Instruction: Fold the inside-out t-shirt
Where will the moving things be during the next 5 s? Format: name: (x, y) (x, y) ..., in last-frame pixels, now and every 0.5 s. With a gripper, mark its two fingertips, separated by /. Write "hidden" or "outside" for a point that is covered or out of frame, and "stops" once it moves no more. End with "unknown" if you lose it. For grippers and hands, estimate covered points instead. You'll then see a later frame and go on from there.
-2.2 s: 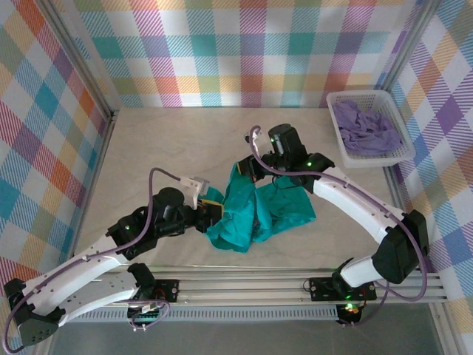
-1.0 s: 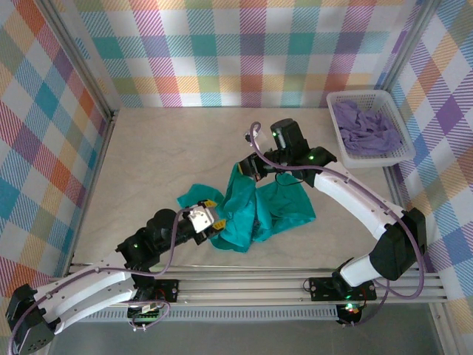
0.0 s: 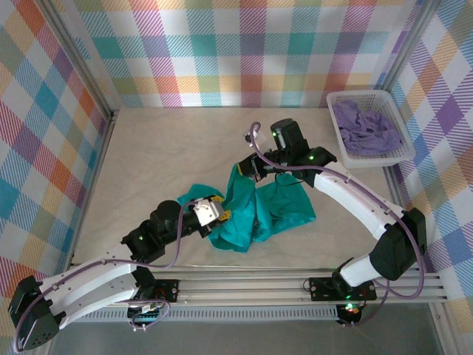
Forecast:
teal t-shirt: (253, 211) (250, 211) (247, 210) (240, 203) (225, 187) (201, 164) (225, 189) stops
robot's left gripper: (224, 200)/(229, 210) (212, 192)/(212, 192) (179, 180)/(180, 180) (174, 179)/(175, 179) (144, 124)/(144, 124) (129, 135)/(130, 135) (155, 177)/(155, 177) stops
robot's right gripper: (238, 167)/(239, 167) (241, 170)/(244, 168) (256, 182)/(267, 177) (264, 195)/(264, 195) (306, 125)/(307, 125) (295, 181)/(296, 181) (270, 193)/(278, 192) (263, 181)/(273, 178) (261, 177)/(269, 174) (266, 182)/(274, 180) (267, 184)/(271, 183)

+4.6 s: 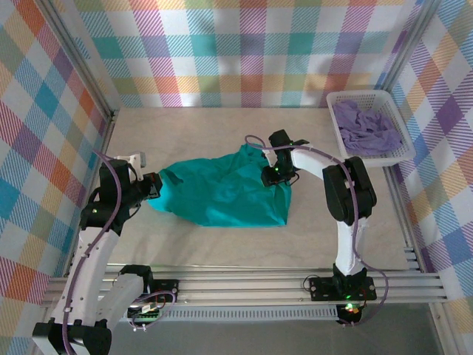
teal t-shirt: (225, 189) (225, 189) (225, 189) (227, 160) (221, 167) (215, 183) (213, 192) (214, 192) (214, 192) (214, 192) (204, 174)
robot's left gripper: (158, 178)/(158, 178) (158, 178)/(158, 178) (158, 178)/(158, 178) (136, 143)/(136, 143) (62, 95)/(62, 95) (133, 121)/(133, 121) (152, 175)/(152, 175) (152, 171)/(153, 171) (153, 171)/(153, 171) (153, 171)/(153, 171) (143, 153)/(143, 153)
robot's right gripper: (266, 183)/(274, 181) (267, 185)/(271, 184) (271, 186)/(272, 186) (302, 124)/(302, 124) (335, 111)/(336, 110) (283, 165)/(283, 165) (275, 187)/(278, 188) (276, 187)/(282, 188) (273, 187)/(279, 187) (275, 189)/(275, 189) (284, 154)/(284, 154)

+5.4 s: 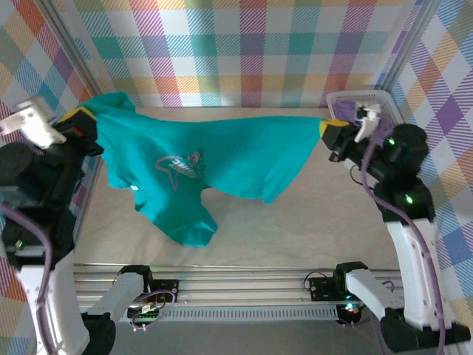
teal t-shirt: (196, 160) (209, 178) (214, 107) (200, 124) (211, 185) (220, 181) (220, 182) (220, 182) stops
robot's left gripper: (83, 107)/(83, 107) (103, 85)/(103, 85) (107, 54)/(107, 54) (44, 89)/(44, 89) (101, 66)/(101, 66) (151, 97)/(162, 92) (180, 148)/(193, 141) (252, 207)/(263, 219) (264, 213)/(271, 222) (270, 214)/(270, 214) (268, 214)/(268, 214)
robot's right gripper: (321, 123)/(322, 123) (321, 106)/(322, 106) (322, 74)/(323, 74) (362, 104)/(362, 103) (335, 93)/(336, 93) (291, 106)/(297, 106) (295, 171)/(304, 172) (299, 213)/(308, 218) (297, 189)/(299, 190) (290, 172)/(297, 173) (288, 185)/(297, 186)

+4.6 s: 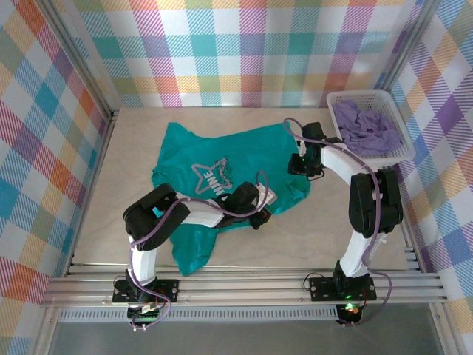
teal t-shirt: (222, 184) (222, 184) (222, 184) (222, 184) (223, 183) (228, 175) (231, 166) (232, 163) (232, 160) (231, 149) (230, 158)
robot's left gripper: (269, 214)/(269, 214) (268, 214)/(268, 214) (268, 215)/(268, 215) (266, 213)/(268, 215) (214, 202)/(225, 203) (196, 207)/(208, 203) (212, 180)/(224, 177) (186, 229)/(200, 226) (196, 230)/(197, 229) (152, 153)/(152, 153) (105, 97)/(105, 97)
robot's right gripper: (292, 171)/(300, 172) (286, 187)/(296, 187) (290, 186)/(293, 186) (294, 181)/(294, 181) (300, 177)/(300, 177) (303, 169)/(304, 169) (312, 156)/(313, 156) (311, 160)/(311, 160) (311, 161)/(311, 161) (322, 133)/(323, 133) (346, 101)/(347, 101)

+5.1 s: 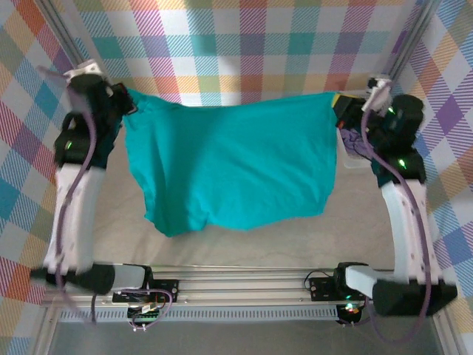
teal t-shirt: (229, 160) (233, 120) (206, 162) (231, 177) (234, 176) stops
robot's left gripper: (115, 90)/(116, 90) (115, 82)/(115, 82) (34, 113)/(34, 113) (130, 84)/(131, 84) (170, 118)/(180, 113) (179, 166)/(189, 159) (177, 191)/(188, 184) (173, 195)/(184, 186) (172, 201)/(184, 193) (175, 205)/(187, 197) (174, 206)/(187, 198)
robot's right gripper: (337, 96)/(338, 96) (340, 89)/(341, 89) (381, 118)/(382, 118) (341, 98)/(342, 97) (300, 120)/(307, 122) (291, 160)/(300, 163) (290, 177)/(299, 182) (293, 177)/(302, 181) (216, 240)/(224, 237) (205, 240)/(212, 237) (210, 238)/(211, 238)

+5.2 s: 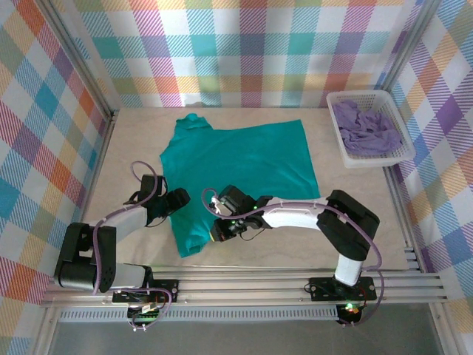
robot's left gripper: (174, 206)/(186, 198) (173, 204)/(186, 196) (173, 203)/(186, 196) (173, 203)/(186, 196) (173, 203)/(186, 196) (172, 204)/(185, 197) (171, 205)/(185, 198) (169, 223)/(184, 215) (169, 256)/(181, 250) (170, 254)/(179, 251) (177, 250)/(187, 247)
robot's right gripper: (213, 237)/(213, 237) (212, 237)/(213, 237) (194, 229)/(198, 228) (207, 246)/(212, 243) (200, 241)/(207, 236) (213, 237)/(213, 237) (216, 243)/(220, 242) (227, 223)/(235, 220) (243, 210)/(254, 206) (244, 211)/(254, 208) (245, 213)/(255, 210)

